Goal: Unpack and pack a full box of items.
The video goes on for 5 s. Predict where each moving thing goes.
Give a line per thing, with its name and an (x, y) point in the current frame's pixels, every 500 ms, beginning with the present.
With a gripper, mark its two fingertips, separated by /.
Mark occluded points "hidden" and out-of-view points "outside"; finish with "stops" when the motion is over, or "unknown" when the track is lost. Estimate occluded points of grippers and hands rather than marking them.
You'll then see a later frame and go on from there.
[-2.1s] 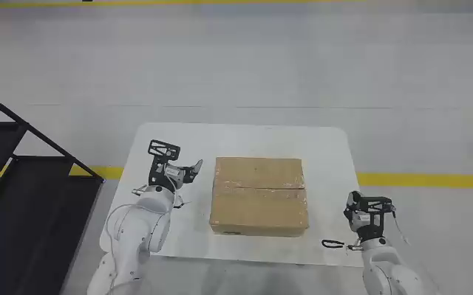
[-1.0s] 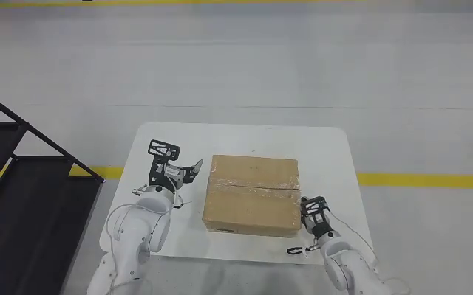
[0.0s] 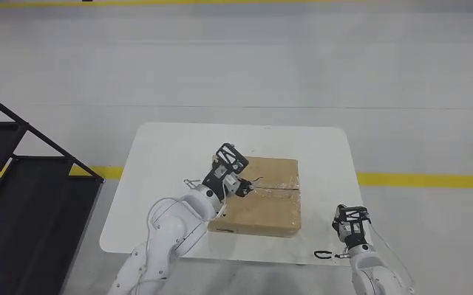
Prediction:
clear tape strip: (253, 187) (253, 187) (253, 187) (253, 187) (253, 187) (248, 186) (244, 185) (226, 183) (208, 180) (184, 178) (162, 175)
left gripper: (221, 167)/(255, 188) (257, 174)/(291, 199) (273, 180)/(304, 206) (276, 182)/(298, 204) (281, 181)/(287, 190) (279, 180)/(285, 188) (278, 179)/(283, 186) (236, 173)/(241, 178) (194, 167)/(199, 170) (155, 163)/(160, 164) (124, 160)/(130, 161)
right gripper: (336, 211)/(341, 206) (344, 212)/(349, 207) (346, 213)/(351, 208) (345, 213)/(350, 208) (345, 213)/(350, 208) (344, 214)/(349, 208) (344, 214)/(348, 209) (341, 212)/(345, 206) (338, 209)/(342, 204) stops

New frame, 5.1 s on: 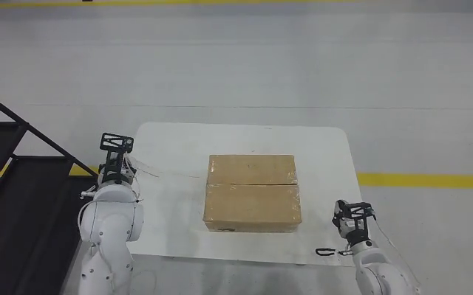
clear tape strip: (158, 174) (185, 195) (185, 195) (185, 195) (185, 195) (185, 195) (183, 195) (180, 194) (181, 195) (182, 196) (184, 197)
left gripper: (118, 159)/(123, 160) (104, 150)/(154, 150) (155, 151)/(202, 153) (155, 151)/(202, 153) (155, 151)/(202, 153) (155, 151)/(202, 153) (155, 151)/(202, 153) (155, 151)/(202, 153) (160, 152)/(205, 156) (169, 153)/(212, 160) (178, 154)/(218, 164)
right gripper: (336, 206)/(340, 201) (318, 201)/(333, 195) (305, 192)/(313, 187) (307, 192)/(311, 187) (298, 190)/(306, 184) (292, 191)/(302, 184) (290, 197)/(298, 189) (285, 210)/(294, 201) (284, 216)/(294, 208) (287, 215)/(296, 210) (290, 215)/(298, 212)

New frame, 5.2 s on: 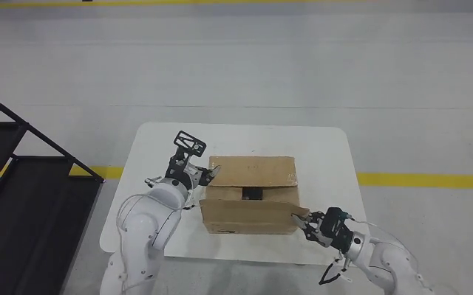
left gripper: (181, 154)/(220, 166) (184, 169)/(216, 185) (186, 180)/(214, 199) (189, 184)/(217, 205) (191, 186)/(219, 209) (193, 183)/(223, 205) (198, 176)/(229, 198) (204, 170)/(235, 190) (234, 153)/(255, 186) (242, 160)/(252, 188) (250, 166)/(252, 183)
right gripper: (291, 215)/(299, 213) (291, 214)/(299, 213) (297, 220)/(309, 202) (301, 210)/(313, 190) (289, 207)/(295, 199) (289, 209)/(293, 204) (303, 204)/(307, 199) (317, 200)/(322, 195) (328, 197)/(333, 191) (325, 200)/(329, 194) (321, 200)/(326, 194)

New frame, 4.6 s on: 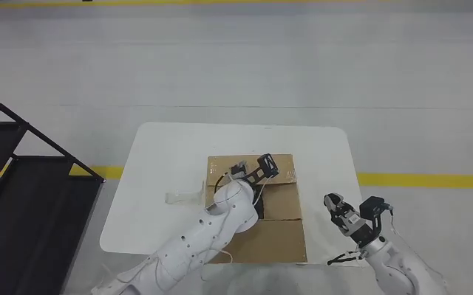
brown cardboard box: (252, 195) (255, 198) (257, 201) (257, 201) (257, 201) (257, 201) (255, 201) (245, 201) (241, 201) (238, 200) (236, 198)
clear plastic bottle: (260, 201) (262, 201) (265, 203) (265, 203) (265, 203) (265, 203) (263, 203) (253, 204) (250, 205) hidden hidden
black ring: hidden hidden (257, 214) (257, 214) (257, 214) (257, 214) (255, 214) (244, 216) (240, 217) hidden hidden
left gripper: (244, 162)/(251, 188) (251, 167)/(253, 182) (249, 155)/(251, 164) (228, 113)/(233, 122) (222, 119)/(227, 127) (220, 126)/(225, 132) (221, 136)/(227, 142) (215, 162)/(221, 170) (218, 173)/(227, 185) (219, 181)/(228, 192) (221, 182)/(228, 192)
right gripper: (324, 201)/(329, 195) (321, 200)/(325, 194) (326, 198)/(330, 192) (327, 199)/(331, 193) (327, 201)/(331, 195) (325, 201)/(330, 195) (312, 203)/(316, 197) (294, 216)/(298, 210) (300, 212)/(304, 207) (302, 213)/(306, 207) (306, 211)/(310, 205)

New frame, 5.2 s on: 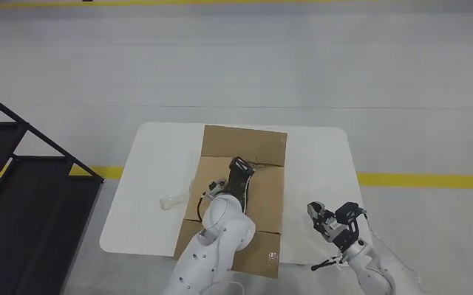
brown cardboard box: (236, 198) (258, 201) (265, 202) (265, 202) (265, 202) (265, 202) (265, 202) (265, 202) (265, 202) (263, 199) (261, 196)
clear tape strip: (176, 200) (181, 203) hidden hidden hidden (191, 204) stops
left gripper: (223, 181)/(228, 190) (215, 184)/(230, 192) (203, 177)/(226, 186) (174, 161)/(182, 167) (172, 163)/(181, 171) (210, 157)/(235, 179) (247, 173)/(261, 196) (285, 203)/(268, 217) (293, 206)/(278, 213) (313, 212)/(301, 217) (332, 219)/(324, 222)
right gripper: (308, 209)/(312, 203) (317, 201)/(322, 195) (311, 198)/(316, 192) (309, 197)/(313, 191) (314, 196)/(319, 191) (334, 198)/(338, 192) (333, 203)/(337, 197) (319, 210)/(323, 204) (313, 212)/(316, 205) (327, 210)/(331, 203) (341, 208)/(345, 202)

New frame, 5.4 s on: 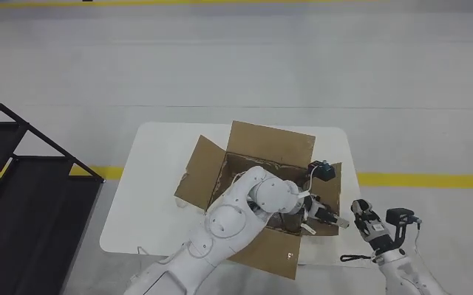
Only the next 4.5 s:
brown cardboard box: (260, 194) (260, 193) (260, 192) (260, 190) (260, 188) (261, 186) (261, 184) (260, 185) (262, 189) (262, 192)
clear plastic bottle: (271, 206) (271, 204) (271, 201) (271, 199) (271, 196) (272, 194) (272, 191) (271, 192) (271, 194) (271, 196)
small metal fitting: hidden hidden hidden hidden hidden hidden (238, 167) (237, 168) (235, 177) (233, 198)
left gripper: (348, 224)/(342, 225) (322, 208)/(316, 210) (295, 191)/(290, 195) (269, 175)/(264, 181) (245, 167)/(241, 175) (221, 160)/(218, 168) (197, 153)/(195, 162) (203, 169)/(199, 176) (199, 187)/(196, 192) (205, 193)/(201, 198)
right gripper: (353, 206)/(357, 201) (344, 202)/(349, 199) (335, 197)/(340, 197) (327, 192)/(332, 195) (325, 192)/(331, 195) (324, 192)/(330, 194) (322, 192)/(329, 194) (325, 190)/(331, 192) stops

